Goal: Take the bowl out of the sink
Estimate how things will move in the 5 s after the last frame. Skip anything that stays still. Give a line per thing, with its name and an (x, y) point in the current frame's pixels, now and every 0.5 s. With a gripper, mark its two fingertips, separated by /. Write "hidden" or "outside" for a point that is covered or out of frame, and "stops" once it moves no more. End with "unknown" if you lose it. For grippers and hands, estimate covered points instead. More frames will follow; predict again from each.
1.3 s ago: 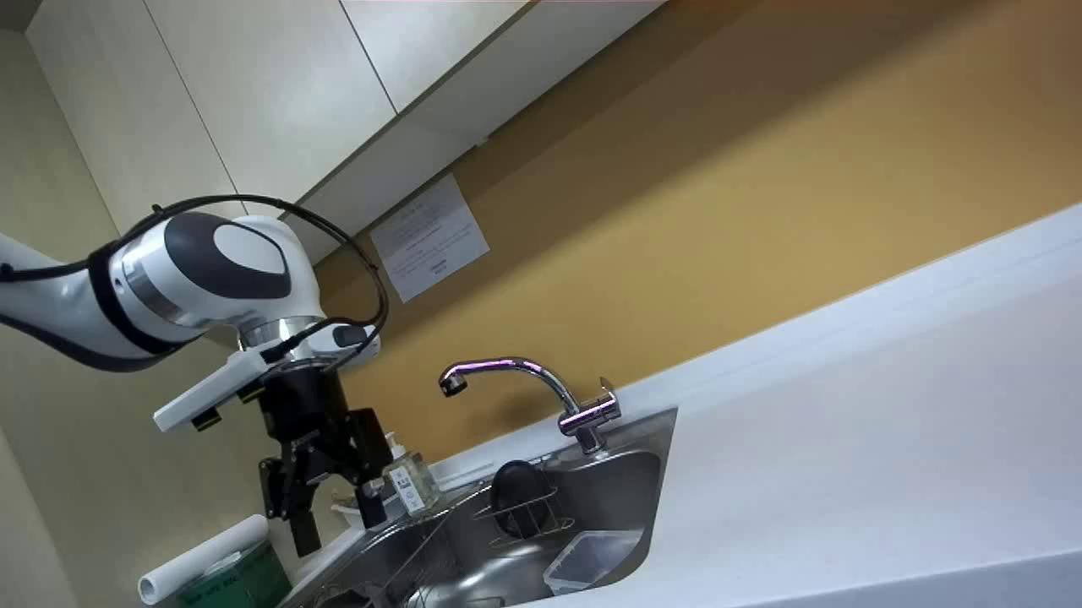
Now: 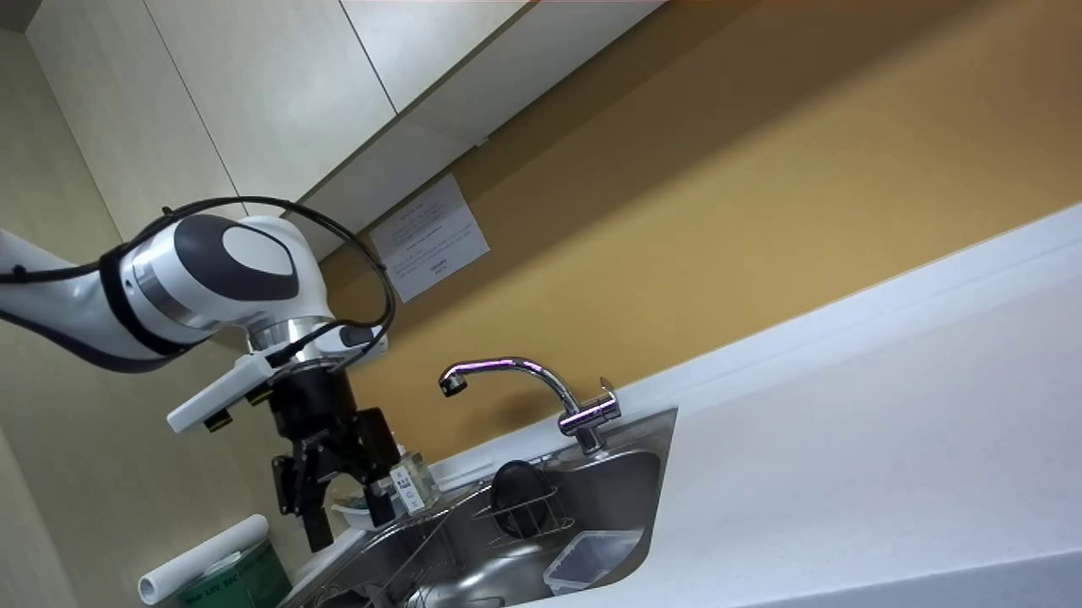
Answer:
gripper: (385, 522)/(325, 547) (428, 505)/(391, 513) (438, 499)/(405, 504) (476, 476)/(439, 489) (495, 484)/(458, 498) (497, 482)/(460, 496) (513, 500)/(473, 516) (538, 518)/(495, 536) (545, 525)/(501, 544) (560, 555)/(514, 575) (550, 566)/(511, 585)

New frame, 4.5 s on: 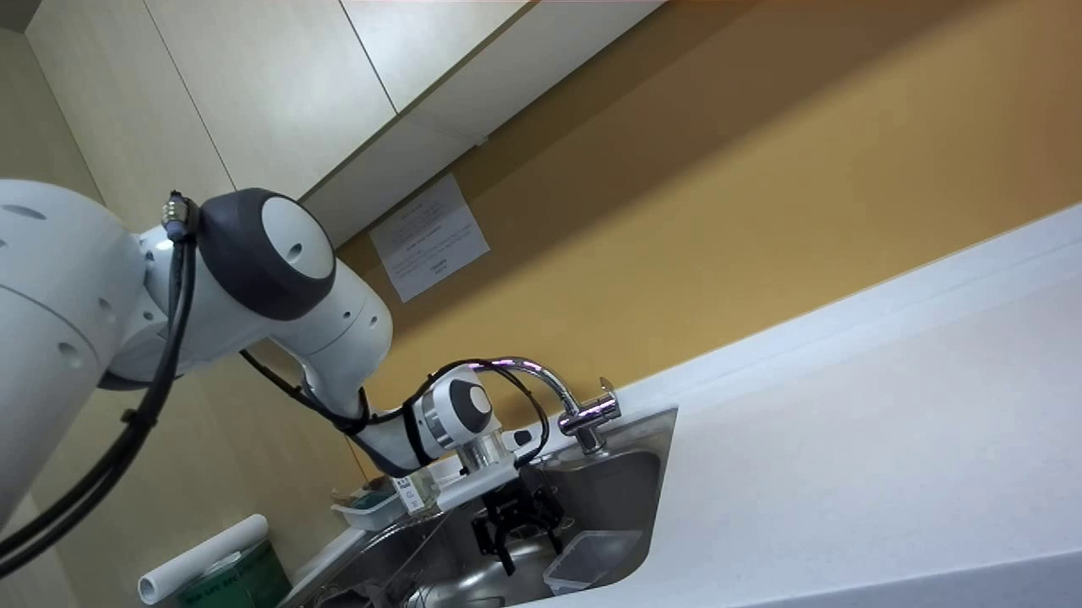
clear plastic container: (598, 567) (599, 568) (600, 569) (601, 568) (595, 553) (581, 519) (582, 487) (601, 468) (638, 474) (662, 479) (671, 486)
gripper: (560, 554)/(514, 574) (550, 564)/(510, 584) (553, 572)/(536, 582) (559, 572)/(556, 573) (555, 562)/(553, 564) (527, 513)/(525, 515) (528, 480)/(526, 482) (551, 449)/(548, 450) (592, 441)/(590, 442) (615, 436)/(613, 437) (630, 435)/(616, 438)

